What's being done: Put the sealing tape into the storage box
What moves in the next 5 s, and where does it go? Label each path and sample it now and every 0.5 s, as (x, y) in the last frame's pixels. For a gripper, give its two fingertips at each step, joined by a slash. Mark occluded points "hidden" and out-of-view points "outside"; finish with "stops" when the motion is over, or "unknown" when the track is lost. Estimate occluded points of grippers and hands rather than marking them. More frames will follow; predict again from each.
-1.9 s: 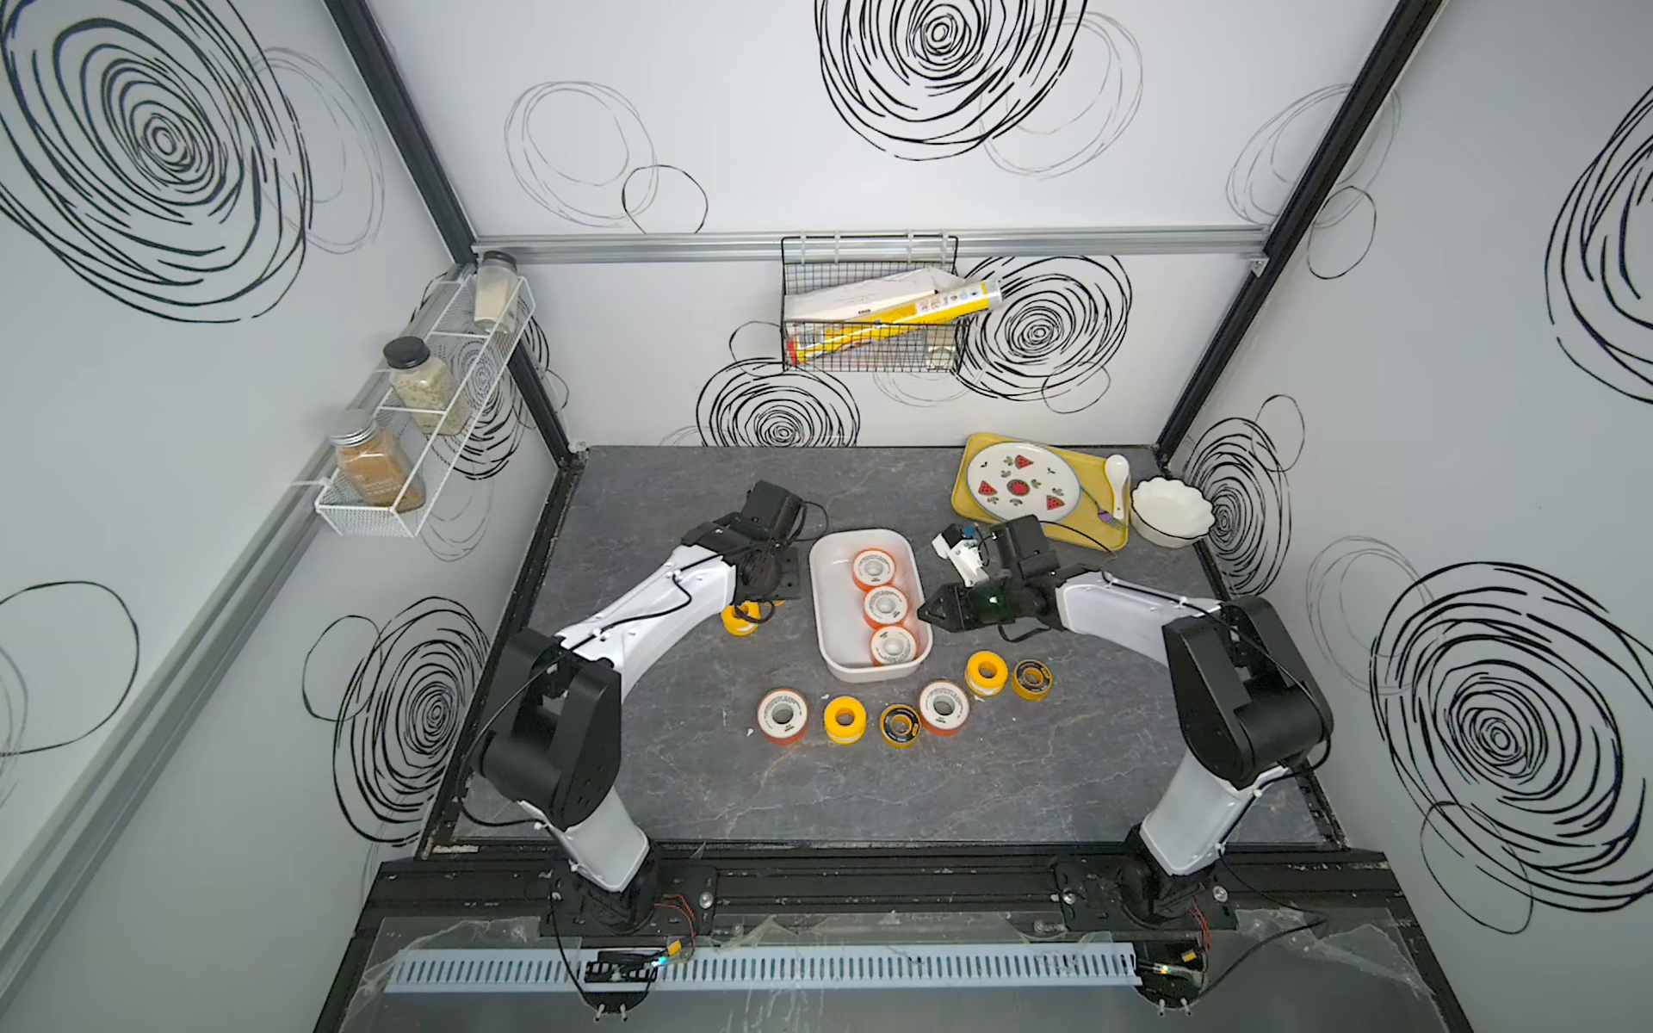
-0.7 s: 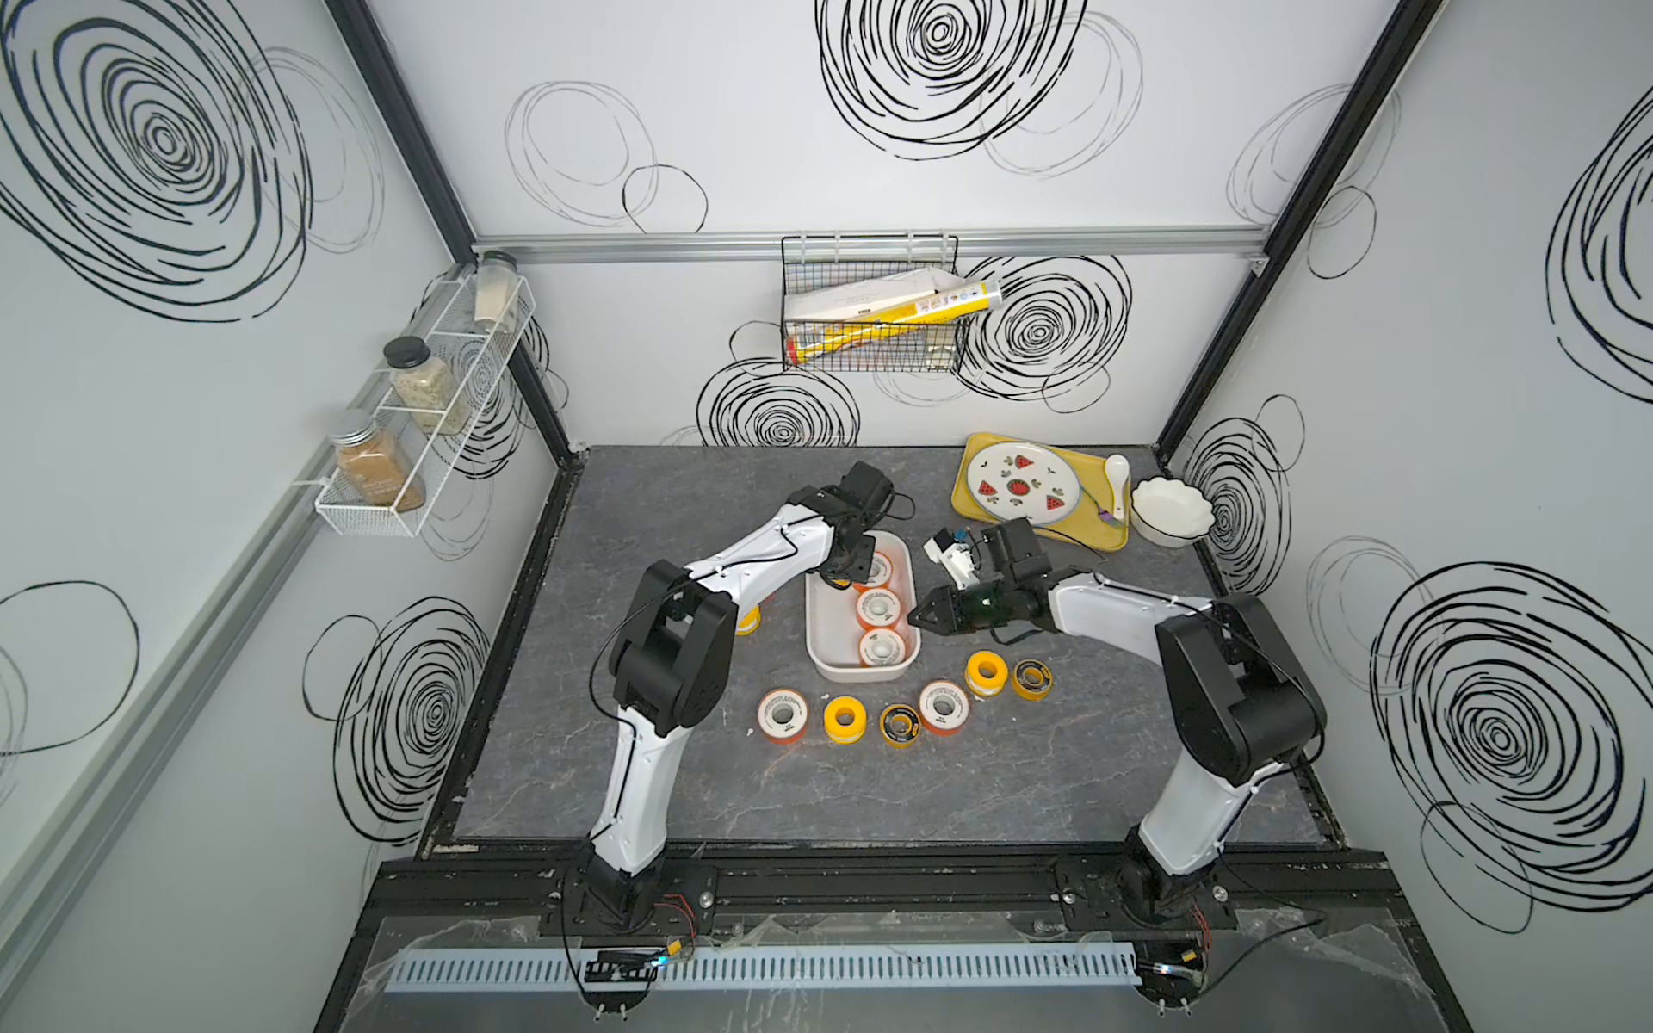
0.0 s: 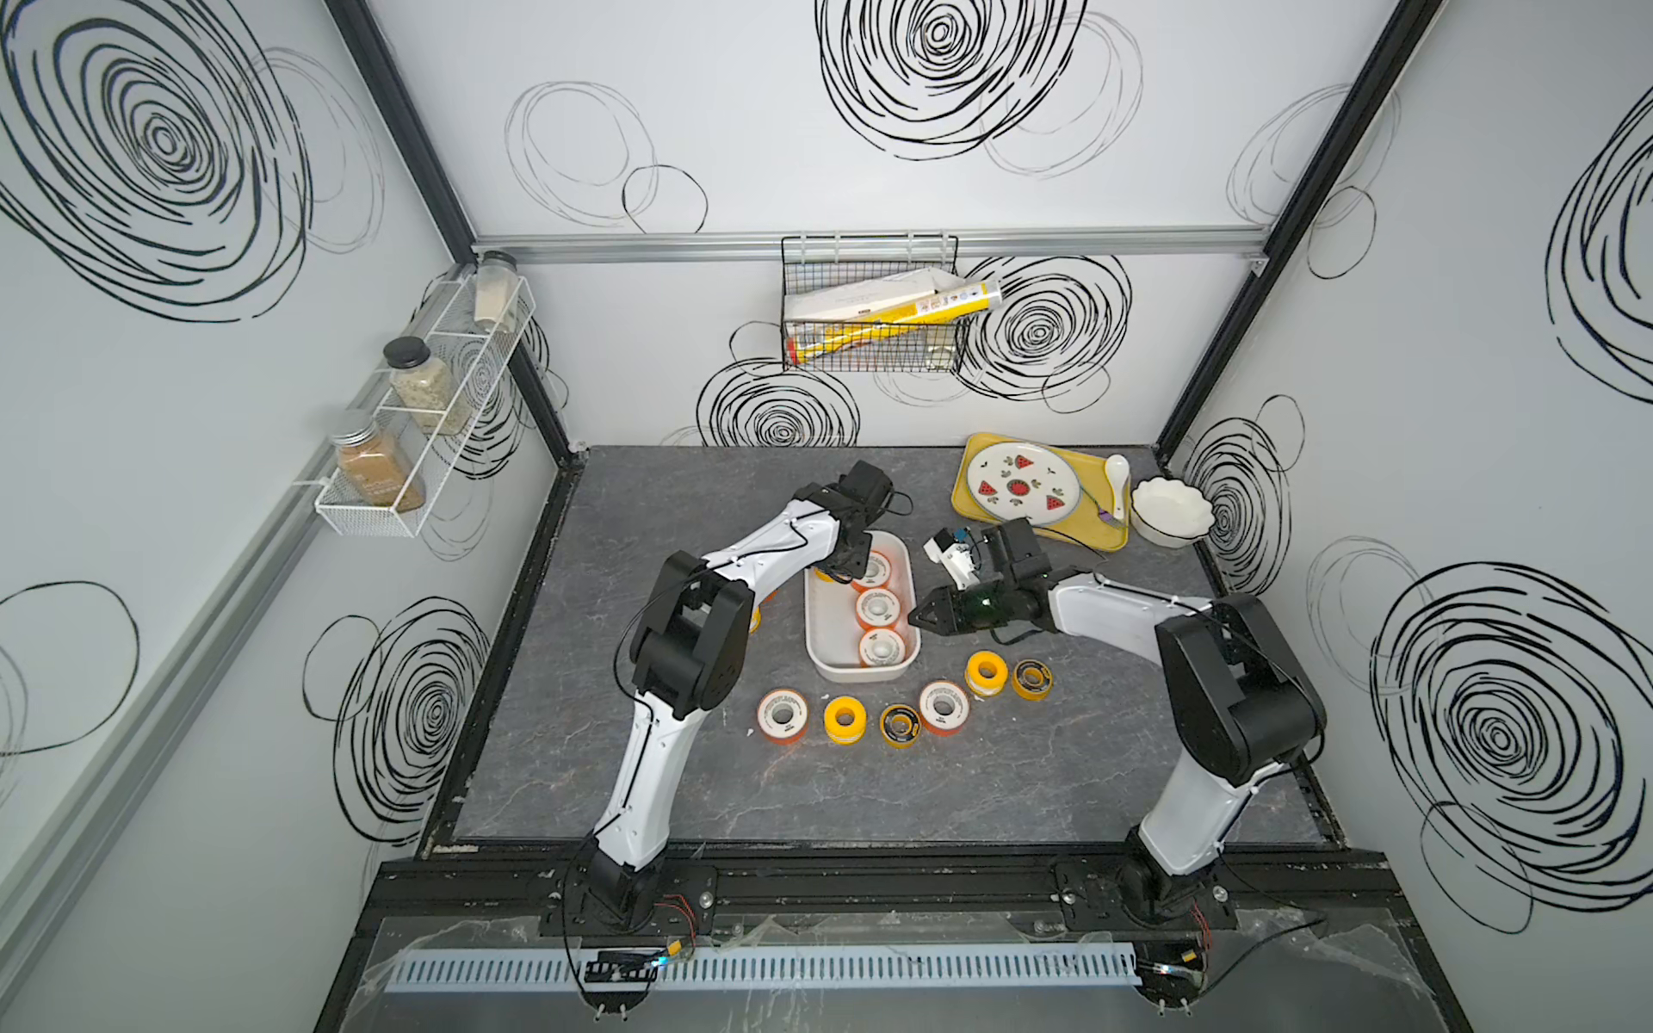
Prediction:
robot's left gripper: (815, 555)/(848, 562) (815, 558)/(848, 565) (815, 559)/(848, 567) (812, 556)/(849, 564) (813, 557)/(844, 564) (817, 558)/(840, 563) (817, 564)/(845, 570) (812, 532)/(843, 538) (731, 541)/(764, 540) (716, 542)/(753, 539) (715, 541)/(750, 537)
robot's right gripper: (907, 621)/(916, 620) (908, 622)/(917, 621) (907, 623)/(916, 622) (907, 623)/(917, 623) (907, 624)/(917, 623) (907, 624)/(917, 623) (907, 624)/(917, 623) (922, 598)/(935, 596) (967, 607)/(984, 603) (1008, 639)/(1031, 638) (1016, 658)/(1053, 662)

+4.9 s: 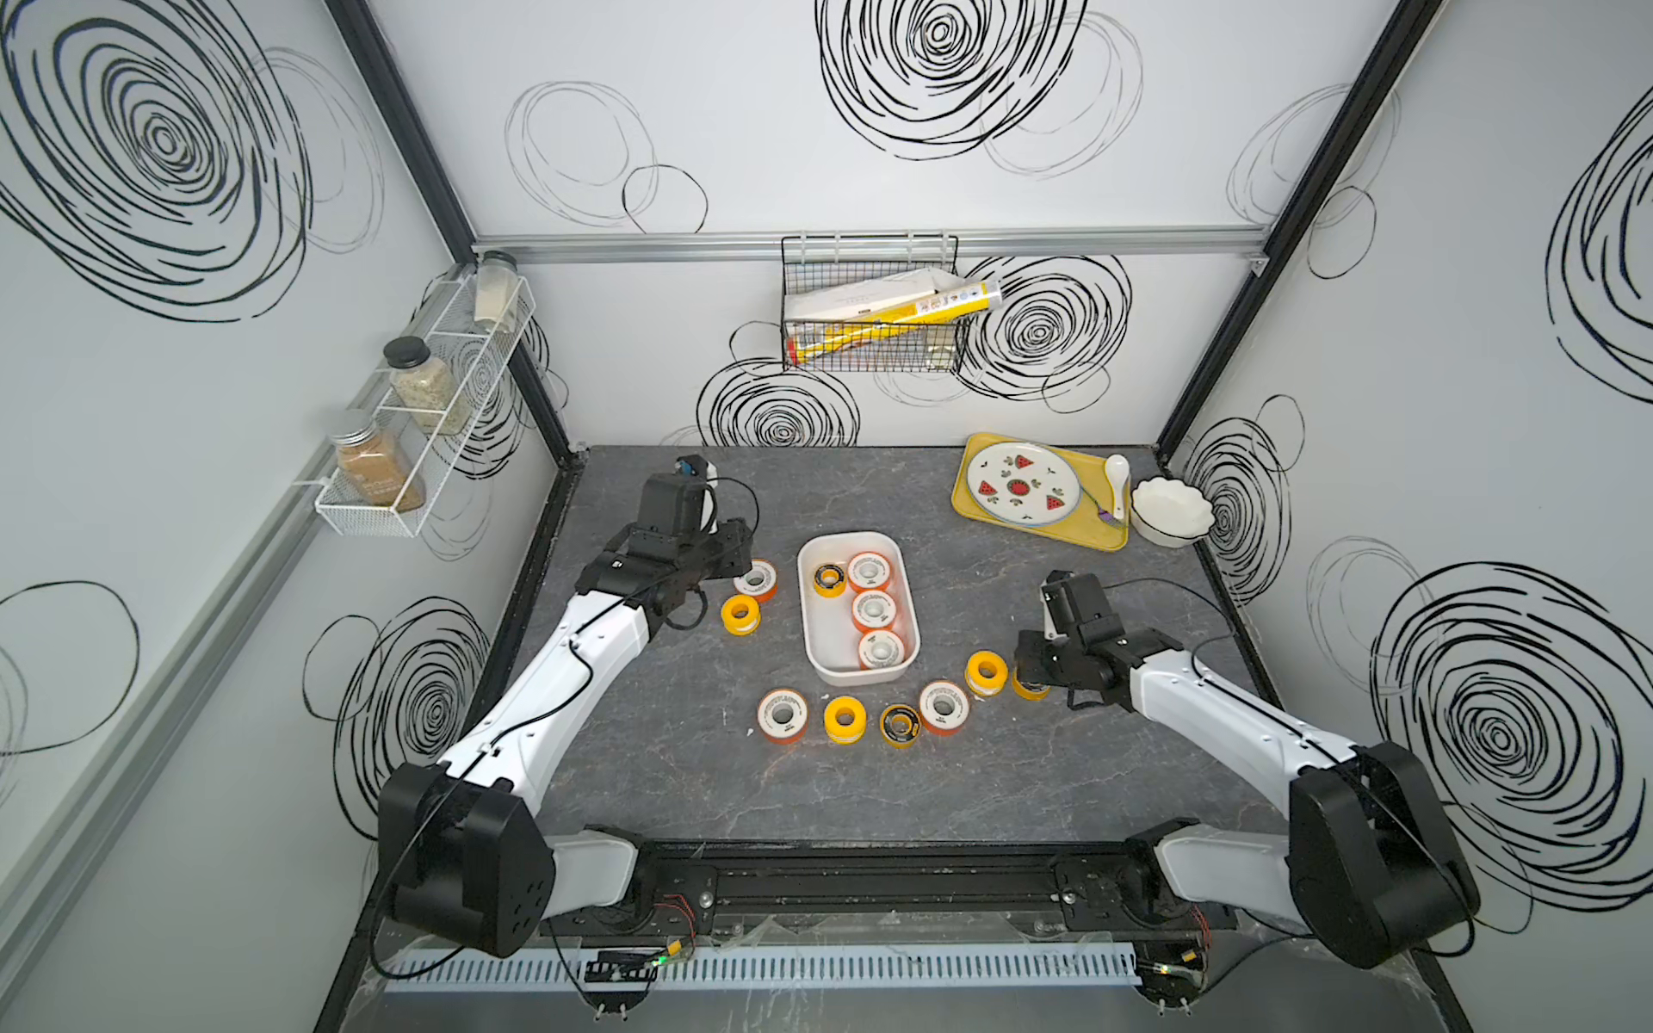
yellow and black tape roll: (1030, 679) (1030, 679) (1030, 679) (1022, 668) (1001, 642) (980, 615) (920, 587) (853, 581) (832, 588) stops
robot's right gripper: (1017, 657)/(1052, 661) (1016, 661)/(1059, 667) (1013, 668)/(1055, 674) (1014, 672)/(1054, 678) (1019, 669)/(1055, 674) (982, 612)/(1013, 614) (906, 582)/(932, 579) (836, 577)/(863, 569) (821, 586)/(848, 576) (813, 601)/(840, 590) (814, 603)/(842, 591)

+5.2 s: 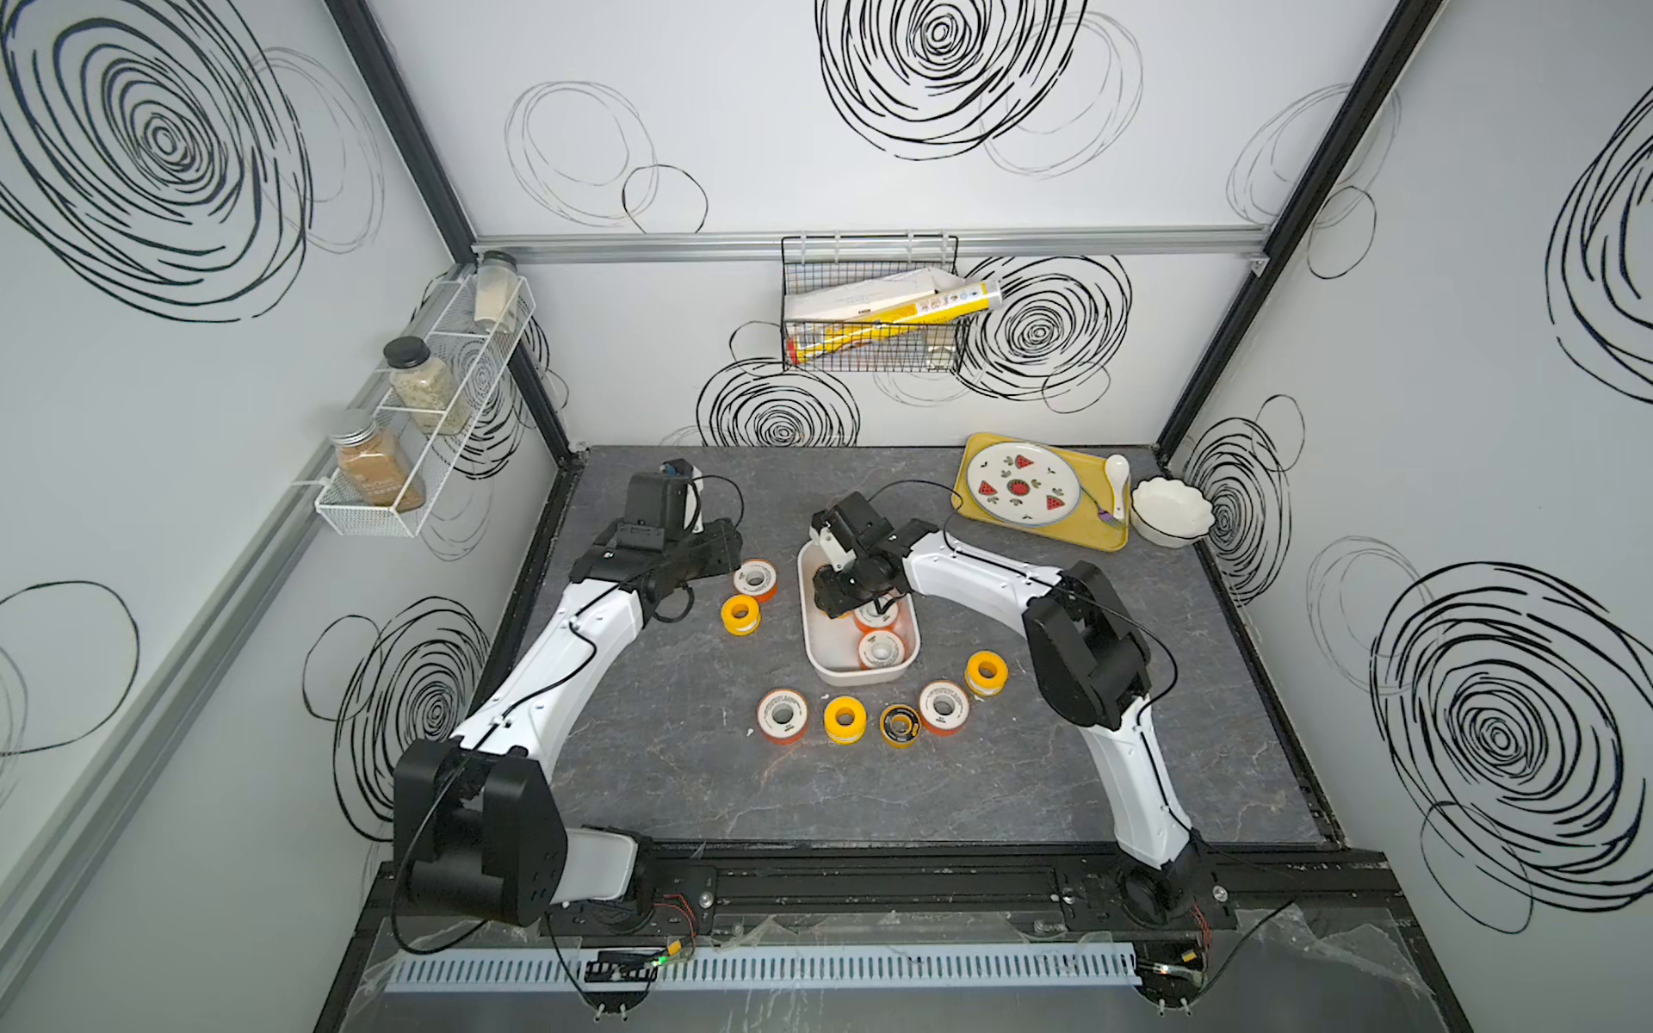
robot's left gripper: (705, 547)/(740, 540) (705, 547)/(739, 540) (706, 547)/(740, 540) (705, 547)/(739, 541) (705, 548)/(740, 541) (704, 548)/(738, 541) (708, 551)/(742, 544) (767, 607)/(804, 610) (859, 691)/(895, 707) (875, 708)/(920, 738) (874, 706)/(921, 738)
robot's right gripper: (819, 603)/(847, 590) (815, 603)/(843, 590) (815, 605)/(842, 591) (817, 607)/(846, 591) (813, 608)/(848, 590) (825, 572)/(862, 555) (922, 579)/(957, 573) (946, 613)/(979, 608) (953, 620)/(986, 615) stops

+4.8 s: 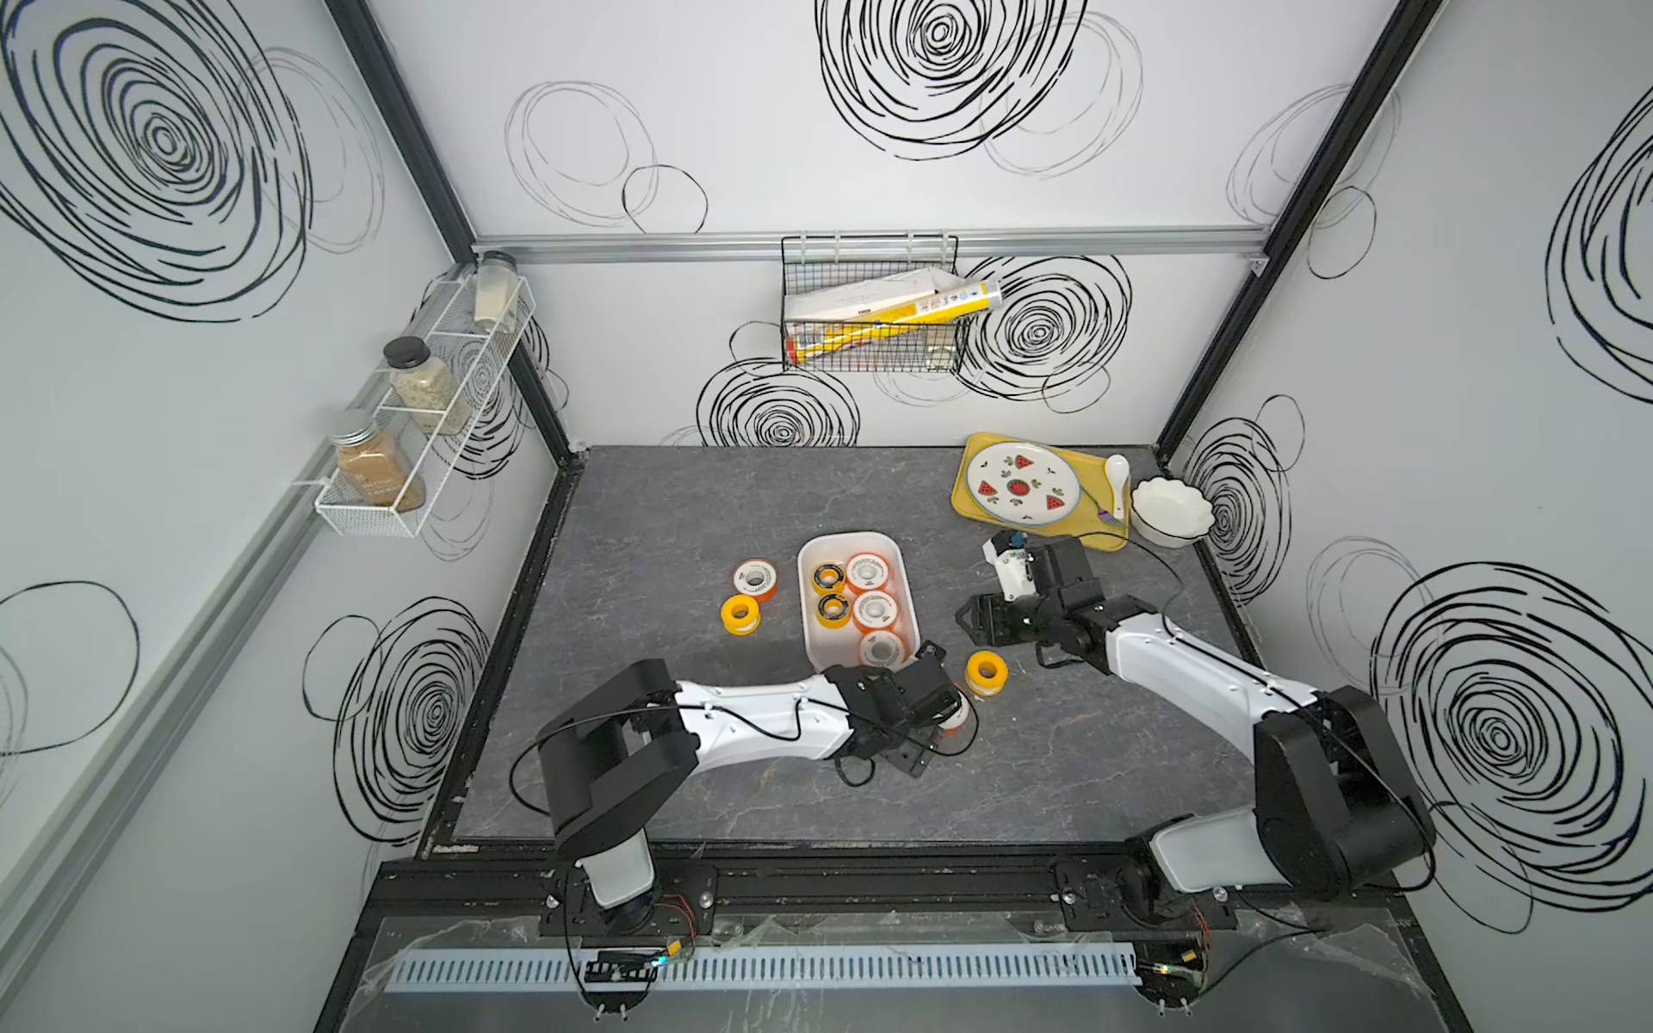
robot's left gripper: (876, 708)/(923, 741) (876, 708)/(920, 738) (881, 712)/(920, 737) (883, 711)/(917, 732) (862, 666)/(898, 683) (803, 627)/(841, 635) (805, 627)/(841, 635) (817, 626)/(853, 637) (824, 629)/(858, 644) stops
robot's right gripper: (958, 618)/(991, 614) (960, 619)/(994, 615) (961, 619)/(995, 615) (955, 622)/(989, 617) (929, 606)/(953, 603) (902, 587)/(920, 585) stops

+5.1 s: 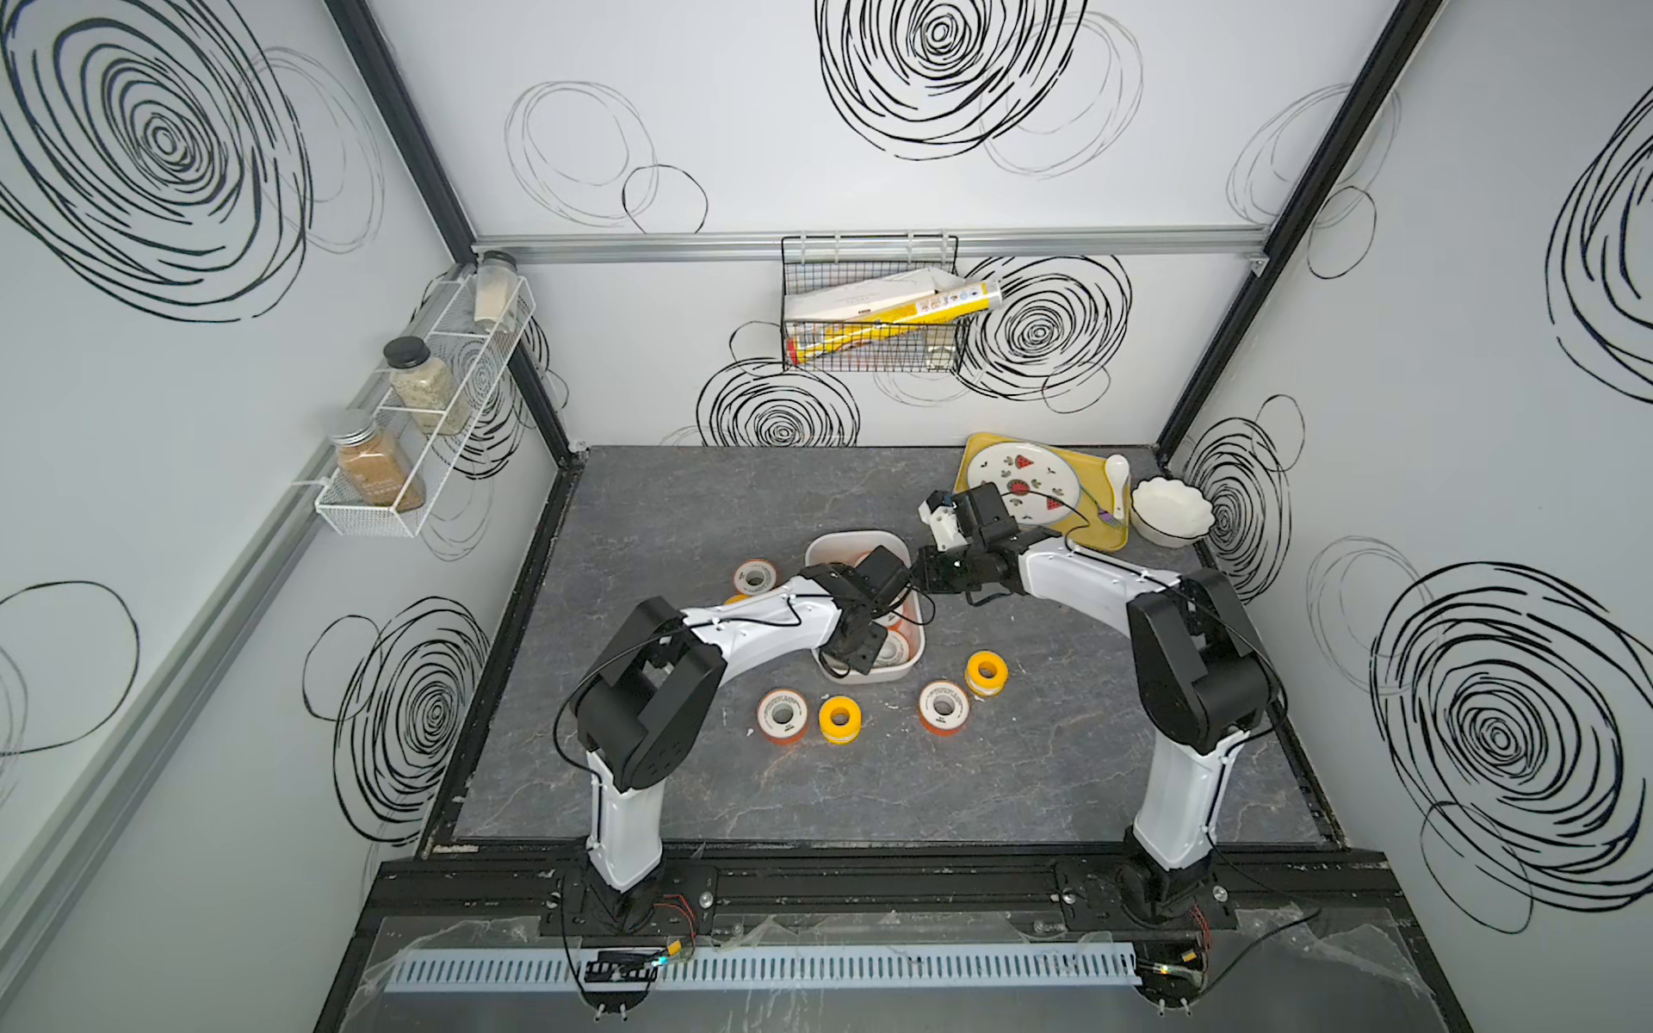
robot's left gripper: (828, 635)/(862, 653) (833, 638)/(867, 656) (831, 636)/(868, 655) (828, 633)/(867, 653) (793, 579)/(837, 591) (729, 553)/(774, 551) (711, 550)/(755, 544) stops
robot's right gripper: (909, 577)/(915, 577) (909, 577)/(916, 577) (909, 577)/(916, 577) (909, 577)/(916, 577) (911, 561)/(932, 560) (941, 581)/(965, 577) (930, 653)/(953, 643) (920, 691)/(945, 678) (917, 711)/(943, 697) stops

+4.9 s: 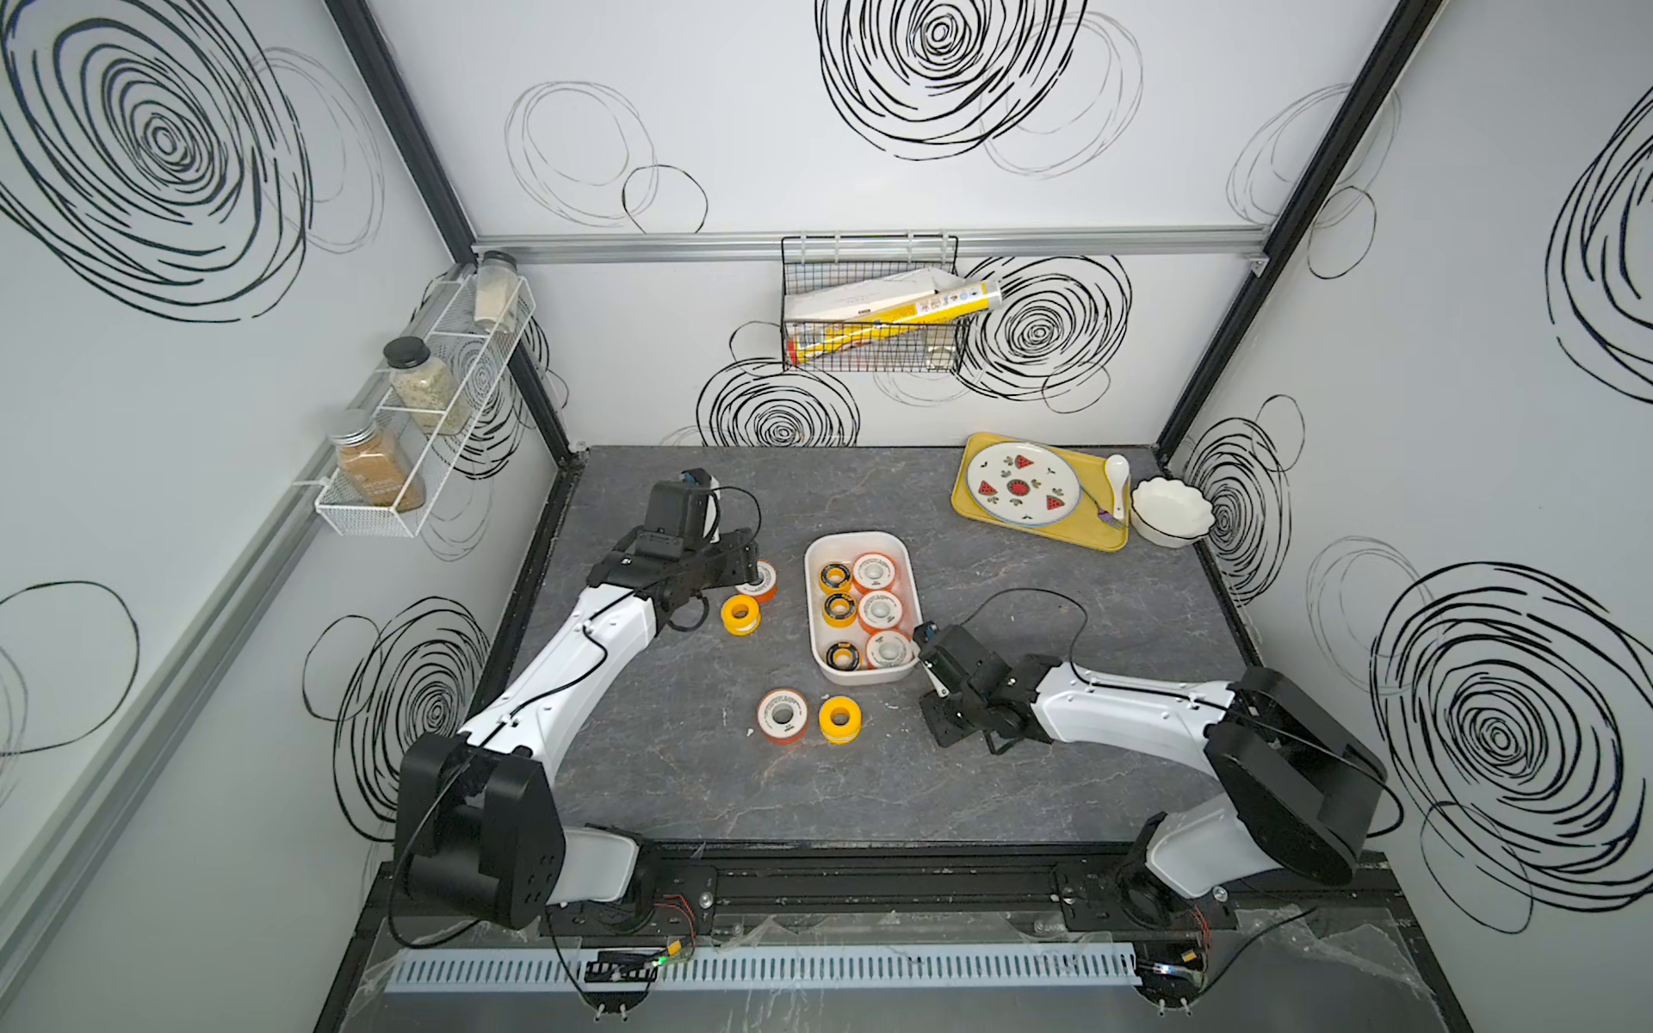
robot's right gripper: (928, 715)/(950, 705) (935, 709)/(952, 701) (946, 681)/(964, 675) (911, 587)/(927, 583) (863, 563)/(878, 559) (851, 559)/(866, 555) (855, 563)/(869, 558) (856, 566)/(873, 560) (857, 567)/(878, 559) (855, 560)/(879, 552) (903, 543)/(928, 537)

